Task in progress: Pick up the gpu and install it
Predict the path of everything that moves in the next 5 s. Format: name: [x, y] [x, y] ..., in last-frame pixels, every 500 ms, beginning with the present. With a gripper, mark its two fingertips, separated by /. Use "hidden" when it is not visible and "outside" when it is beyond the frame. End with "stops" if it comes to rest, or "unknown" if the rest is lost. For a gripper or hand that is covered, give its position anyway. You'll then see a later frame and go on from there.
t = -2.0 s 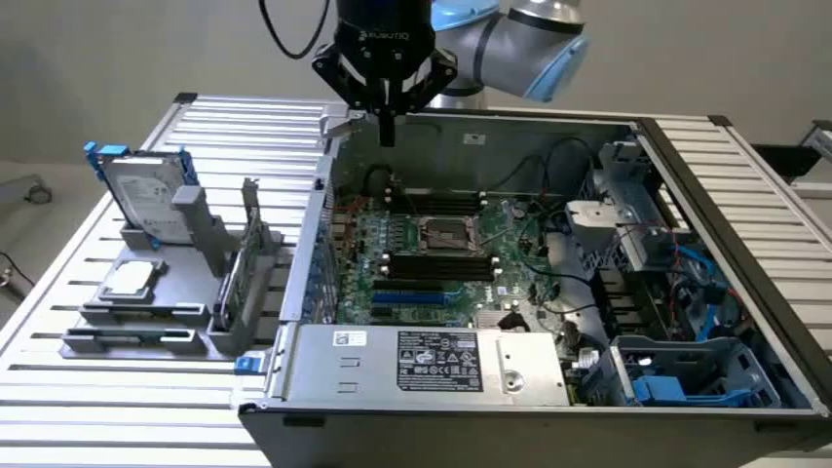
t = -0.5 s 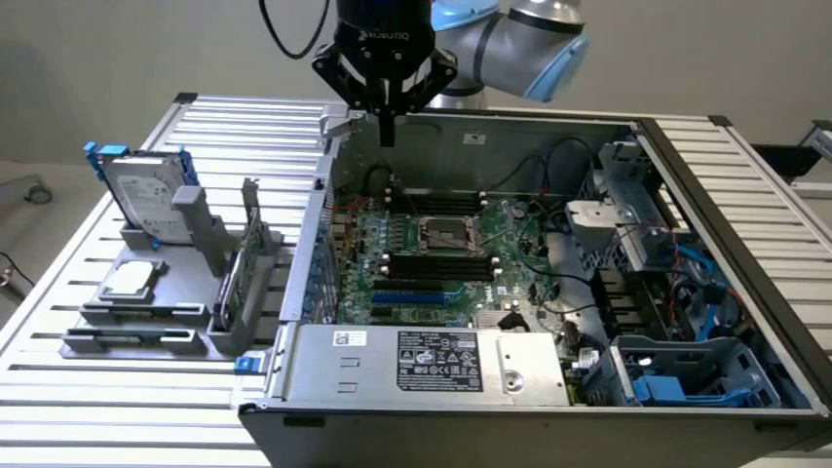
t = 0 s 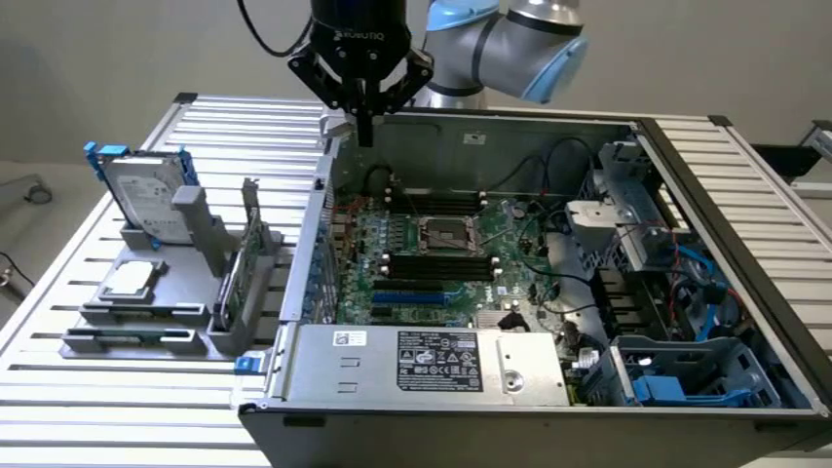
gripper: [366, 141]/[365, 141] [344, 142]/[343, 142] [322, 144]/[321, 143] [300, 147]/[300, 147] [279, 152]/[278, 152] [258, 156]/[258, 156] [238, 160]/[237, 160] [225, 163]/[225, 163] stops

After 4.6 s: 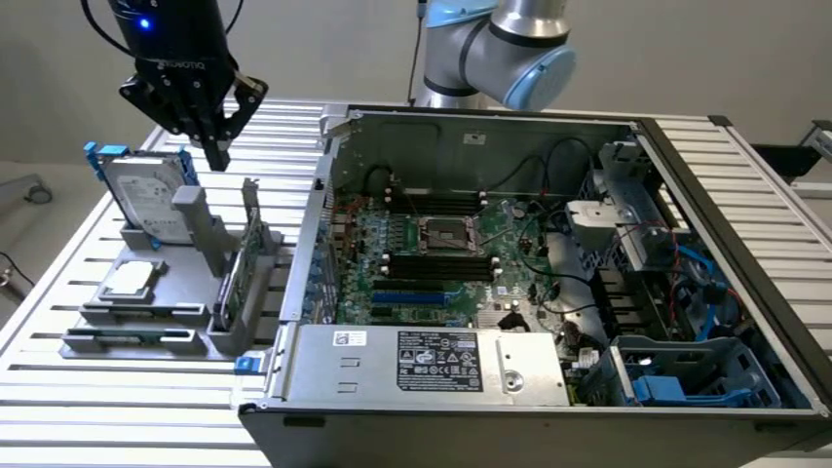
gripper: [221, 166]/[220, 166] [221, 166]/[220, 166] [226, 167]/[216, 166] [231, 168]/[211, 167] [231, 177]/[211, 176] [232, 187]/[213, 186] [233, 196]/[214, 195] [233, 206]/[214, 205] [234, 216]/[214, 216] [234, 226]/[215, 226] [235, 235]/[216, 235]

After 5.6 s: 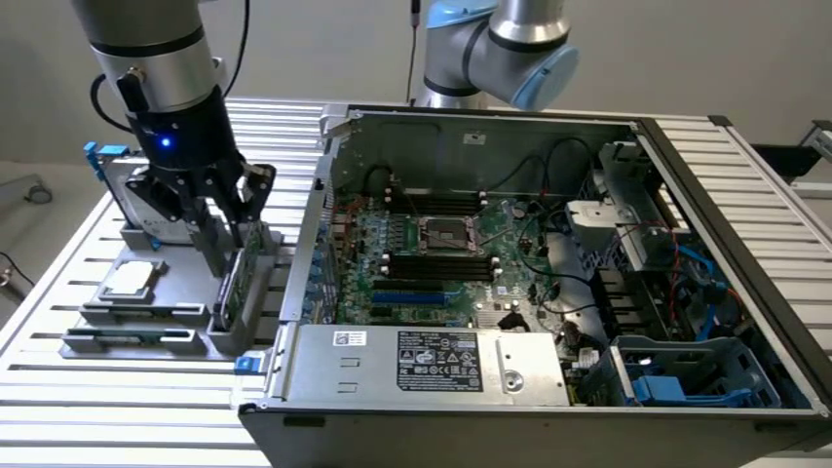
gripper: [241, 242]/[215, 242] [243, 247]/[217, 248] [245, 252]/[219, 253] [247, 256]/[222, 257] [250, 259]/[225, 259] [249, 260]/[225, 260] stops

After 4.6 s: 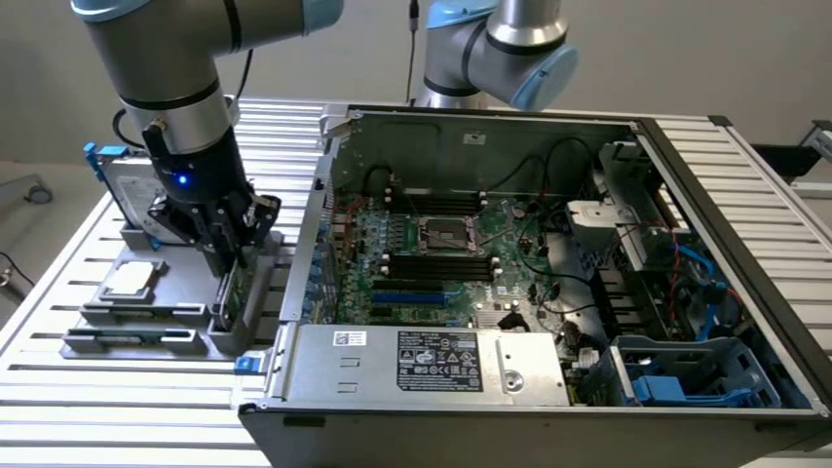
graphics card: [238, 270] [236, 265] [235, 260] [234, 253] [233, 241] [232, 229] [232, 217] [236, 204] [246, 190] [261, 172] [276, 158]
gripper: [244, 262]/[229, 262] [244, 262]/[230, 262] [242, 257]/[228, 257] [237, 244]/[222, 244] [232, 230]/[217, 230] [227, 216]/[211, 216] [232, 201]/[216, 200] [241, 184]/[224, 184] [252, 166]/[235, 166] [270, 148]/[252, 147] [285, 129]/[266, 128]

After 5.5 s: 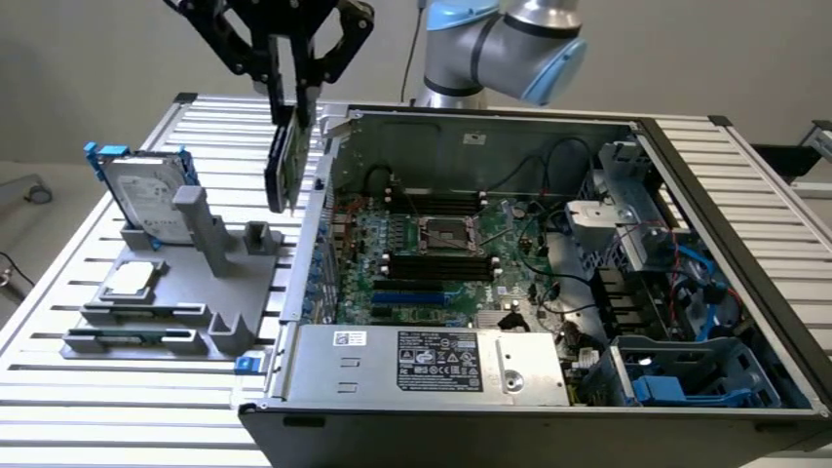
graphics card: [290, 149] [307, 150] [326, 153] [349, 157] [371, 162] [388, 169] [405, 175] [421, 181] [438, 186] [454, 192] [464, 195]
gripper: [302, 121]/[283, 120] [320, 122]/[301, 120] [345, 123]/[326, 121] [368, 128]/[350, 126] [382, 135]/[363, 132] [396, 141]/[378, 139] [416, 148]/[398, 146] [438, 156]/[421, 154] [460, 164]/[443, 162] [470, 170]/[454, 168] [470, 171]/[453, 169]

